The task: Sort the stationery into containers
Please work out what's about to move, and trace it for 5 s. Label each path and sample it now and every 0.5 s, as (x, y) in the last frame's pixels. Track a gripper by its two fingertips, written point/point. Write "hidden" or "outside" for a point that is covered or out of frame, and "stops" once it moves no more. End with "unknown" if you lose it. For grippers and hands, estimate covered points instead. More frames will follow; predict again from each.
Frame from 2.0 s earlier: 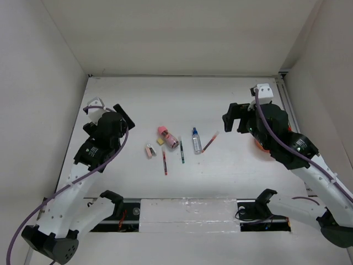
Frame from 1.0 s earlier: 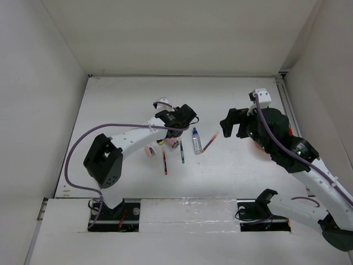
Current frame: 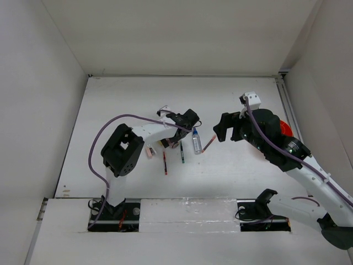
clear tube with pink cap: (168, 137) (168, 137) hidden hidden hidden hidden hidden (182, 119) (195, 121) stops
robot's left gripper: (166, 142)/(180, 133) (168, 145)/(181, 136) (169, 146)/(180, 138) (169, 145)/(177, 139) (170, 144)/(176, 140) (169, 144)/(176, 140) (175, 136)/(183, 132) (179, 130)/(188, 130) (190, 130)/(198, 134) (193, 129)/(200, 134) (194, 128)/(202, 133)
robot's right gripper: (214, 127)/(234, 122) (214, 127)/(233, 122) (213, 128)/(232, 123) (212, 129)/(231, 123) (211, 129)/(230, 124) (210, 130)/(228, 124) (210, 130)/(228, 124) (218, 115)/(236, 112) (201, 112)/(216, 109) (194, 113)/(207, 111) (192, 112)/(198, 112)

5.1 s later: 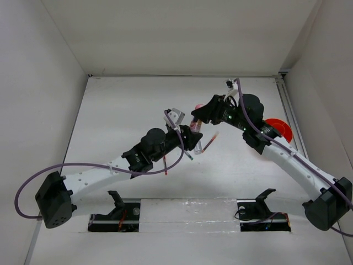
clear tube with pink cap: (196, 119) (219, 111) hidden hidden hidden hidden hidden hidden hidden (277, 131) (277, 131)
robot's left gripper: (193, 128)/(201, 132) (174, 119)/(195, 120) (139, 134)/(161, 127) (134, 142)/(156, 137) (136, 141)/(158, 138) stops
robot's right gripper: (192, 112)/(197, 111) (219, 100)/(225, 101) (265, 100)/(275, 105) (288, 106)/(298, 112) (292, 108)/(301, 114) (289, 109)/(298, 114) (288, 111)/(297, 116) (284, 110)/(296, 117) (268, 99)/(287, 108) (227, 104)/(246, 110) (208, 121)/(224, 128)

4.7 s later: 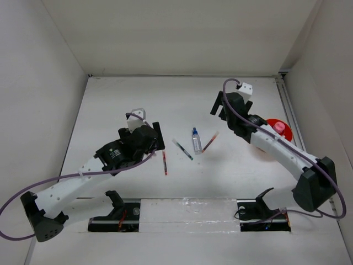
orange pen: (210, 142) (210, 142) (210, 142) (212, 142) (217, 130) (232, 110) (255, 103) (265, 109) (269, 117) (270, 121) (269, 123)
robot's right gripper: (216, 106)/(235, 112) (208, 127)/(223, 133) (207, 132)/(220, 138) (213, 136)/(218, 138) (214, 134)/(214, 134) (234, 94)/(234, 94) (256, 87)/(256, 87) (267, 98)/(267, 98) (270, 100)/(270, 100) (269, 108)/(269, 108) (266, 109)/(267, 109)

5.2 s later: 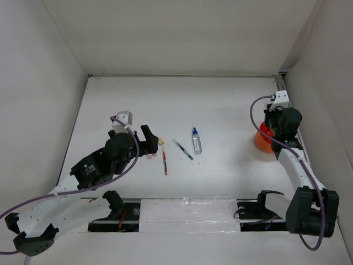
green pen: (183, 149) (183, 149) (183, 149) (183, 149) (183, 149) (183, 149) (183, 149) (183, 149) (182, 150) (182, 153) (194, 116)
orange pen: (269, 123) hidden hidden hidden hidden (262, 128) stops
robot's right gripper: (266, 110)/(266, 110) (262, 113)/(262, 113) (261, 117)/(261, 117) (260, 120)/(267, 119) (244, 107)/(262, 103) (185, 118)/(196, 111) (172, 141)/(180, 134) (175, 149)/(182, 143) (176, 151)/(180, 147) (177, 150)/(177, 150) (206, 106)/(206, 106)

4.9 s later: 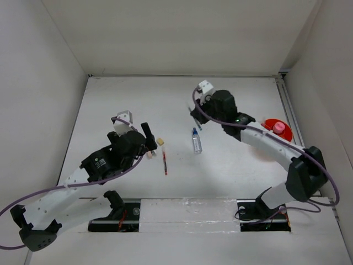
green pen: (194, 116) hidden hidden hidden hidden hidden hidden hidden (264, 128) stops
robot's left gripper: (131, 141)/(153, 136) (131, 140)/(153, 135) (134, 140)/(156, 136) (135, 140)/(156, 136) (134, 140)/(156, 136) (134, 140)/(155, 136) (132, 139)/(153, 135) (124, 142)/(145, 134) (121, 142)/(142, 134) (119, 142)/(141, 134) (118, 143)/(138, 134)
robot's right gripper: (192, 113)/(192, 113) (251, 102)/(251, 102) (271, 119)/(271, 119) (274, 118)/(274, 118) (269, 118)/(269, 118) (267, 117)/(272, 117) (252, 113)/(261, 113) (173, 124)/(192, 118) (159, 138)/(178, 133) (157, 153)/(175, 148) (161, 152)/(176, 148)

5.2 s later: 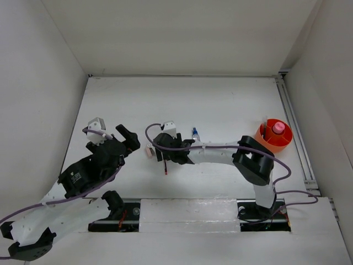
red pen: (164, 161) (165, 161) (169, 159) (189, 144) (220, 124) (255, 115) (263, 116) (263, 119) (262, 121) (262, 121) hidden
robot's right gripper: (160, 153)/(174, 149) (163, 155)/(171, 153) (168, 153)/(168, 153) (180, 150)/(180, 150) (222, 108)/(222, 108) (261, 102)/(261, 102) (266, 108)/(266, 108) (266, 109)/(266, 109) stops

